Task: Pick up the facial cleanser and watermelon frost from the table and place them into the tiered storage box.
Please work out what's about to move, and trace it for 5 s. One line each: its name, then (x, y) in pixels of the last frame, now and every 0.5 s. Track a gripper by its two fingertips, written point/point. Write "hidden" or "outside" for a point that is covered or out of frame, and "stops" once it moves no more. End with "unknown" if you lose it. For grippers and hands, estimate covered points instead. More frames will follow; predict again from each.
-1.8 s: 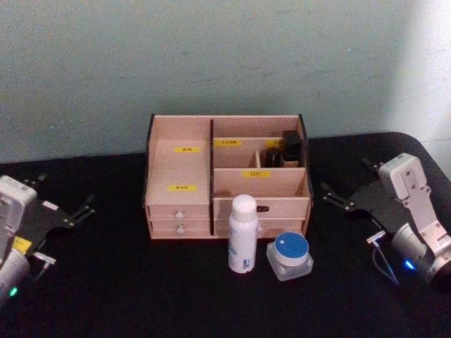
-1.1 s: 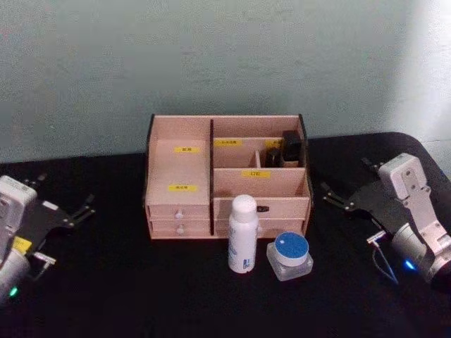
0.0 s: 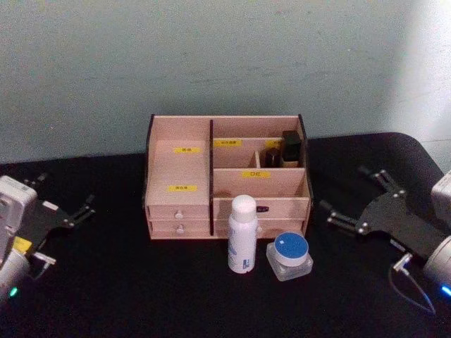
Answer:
white spray bottle: (243, 234) (243, 234) (243, 234) (243, 234) (243, 234) (243, 234) (243, 234) (244, 232) (243, 222) (244, 186) (245, 150)
robot's right gripper: (324, 204)/(360, 171) (277, 247)/(304, 208) (251, 246)/(277, 212) (235, 245)/(260, 212) (226, 242)/(251, 211) (225, 240)/(251, 209) (227, 236)/(247, 212) (230, 233)/(245, 215) (228, 228)/(243, 208) (228, 169)/(245, 151) (229, 130)/(248, 114)

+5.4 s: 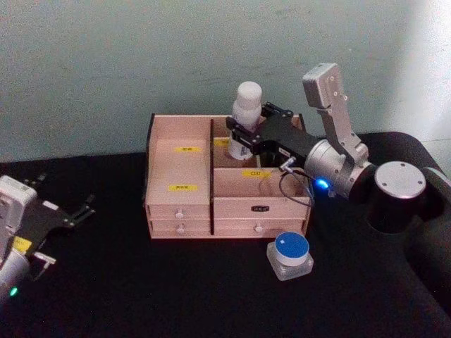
white spray bottle: (245, 121) (241, 125) (237, 130) (238, 137) (238, 142) (238, 144) stops
robot's right gripper: (231, 120)/(250, 105) (226, 123)/(245, 108) (223, 129)/(241, 114) (224, 138)/(242, 124) (225, 142)/(243, 127) (224, 143)/(244, 127) (219, 148)/(249, 123) (231, 137)/(263, 111) (264, 162)/(295, 130) (286, 219)/(312, 183) (285, 256)/(308, 220)

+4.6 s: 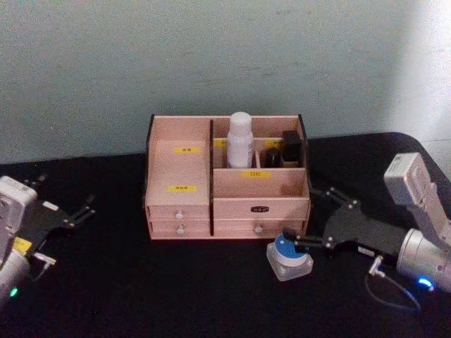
robot's right gripper: (286, 229)/(312, 192) (285, 258)/(308, 223) (286, 263)/(309, 229) (285, 263)/(309, 231) (284, 260)/(307, 229) (282, 261)/(305, 230) (279, 262)/(302, 231) (278, 262)/(300, 232) (279, 261)/(301, 231) (279, 261)/(301, 231) (281, 257)/(297, 235)

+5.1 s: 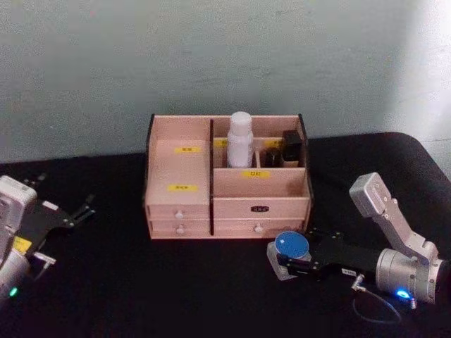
clear jar with blue lid: (290, 256) (290, 256) (283, 254) (261, 236) (230, 202) (200, 180) (183, 166) (175, 160) (179, 159) (181, 159) (179, 162)
robot's right gripper: (281, 256)/(297, 235) (281, 256)/(297, 235) (276, 257)/(290, 233) (255, 239)/(268, 213) (224, 206)/(238, 179) (193, 183)/(209, 157) (173, 167)/(189, 144) (163, 162)/(181, 141) (168, 158)/(186, 140) (170, 158)/(189, 140) (167, 161)/(191, 137)

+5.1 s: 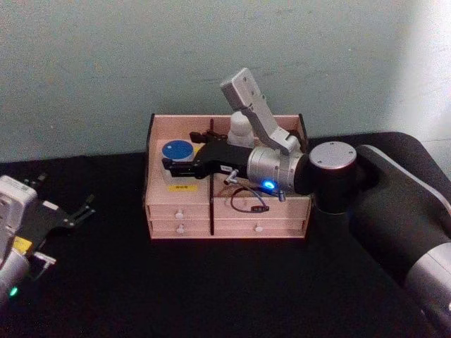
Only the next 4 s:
robot's right gripper: (166, 162)/(192, 136) (169, 155)/(195, 127) (202, 190)/(224, 155) (289, 186)/(319, 155) (356, 163)/(399, 148) (347, 182)/(387, 167) stops

